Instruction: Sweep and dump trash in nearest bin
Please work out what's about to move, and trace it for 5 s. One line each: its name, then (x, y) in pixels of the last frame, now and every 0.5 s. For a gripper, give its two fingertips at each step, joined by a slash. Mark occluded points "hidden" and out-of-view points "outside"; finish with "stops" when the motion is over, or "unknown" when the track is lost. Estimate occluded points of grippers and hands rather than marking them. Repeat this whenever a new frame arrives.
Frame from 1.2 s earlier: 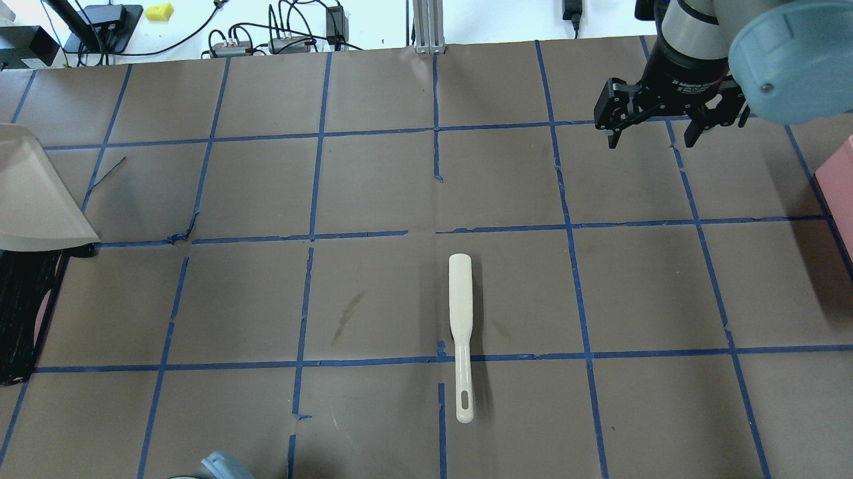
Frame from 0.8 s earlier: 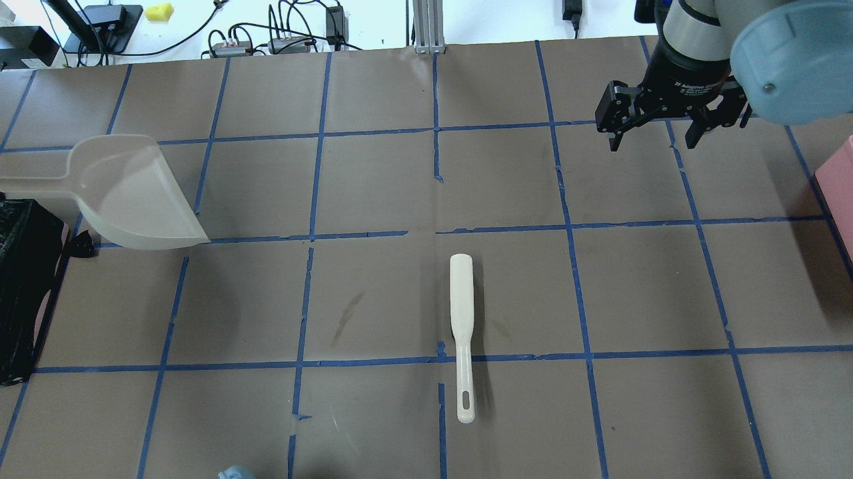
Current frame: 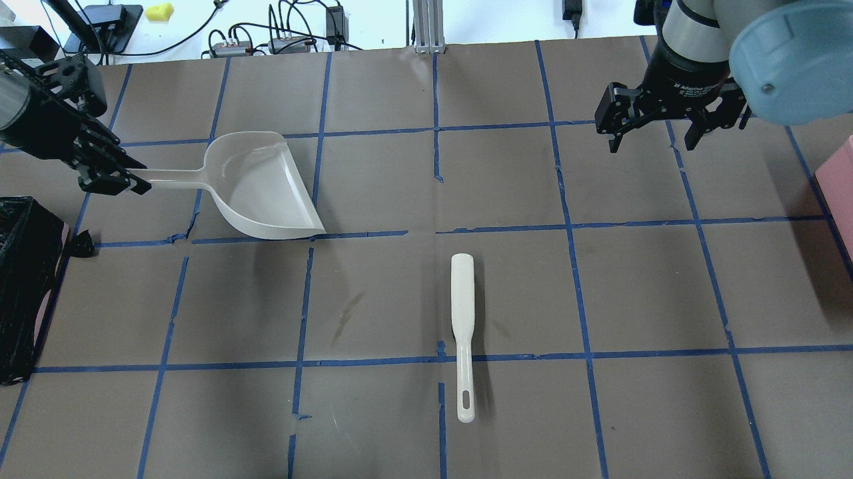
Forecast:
white plastic dustpan: (248, 184) (295, 159) (335, 140) (377, 131) (413, 137) (447, 144) (456, 152) (463, 160) (456, 171) stops
robot's left gripper: (147, 176)/(151, 191) (202, 157)/(209, 170) (253, 146)/(265, 155) (317, 141)/(333, 147) (376, 152)/(394, 155) (407, 163)/(425, 166) (416, 175)/(434, 177) (425, 195)/(444, 198) (420, 212)/(446, 216) (361, 181)/(413, 184) (254, 169)/(312, 169)

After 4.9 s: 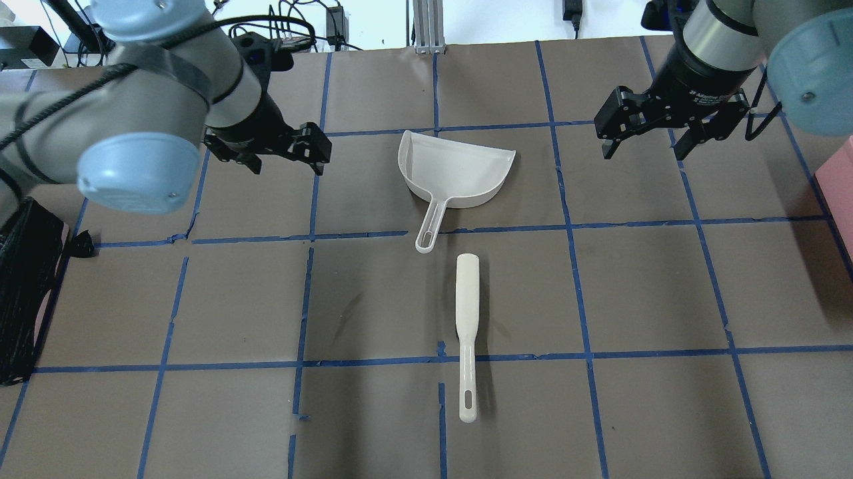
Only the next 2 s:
robot's left gripper: (265, 170)/(322, 170) (178, 148)/(247, 150) (162, 139)/(236, 142) (164, 151)/(240, 154) (160, 153)/(237, 156)
robot's right gripper: (607, 153)/(674, 155) (584, 153)/(651, 157) (574, 156)/(641, 158) stops

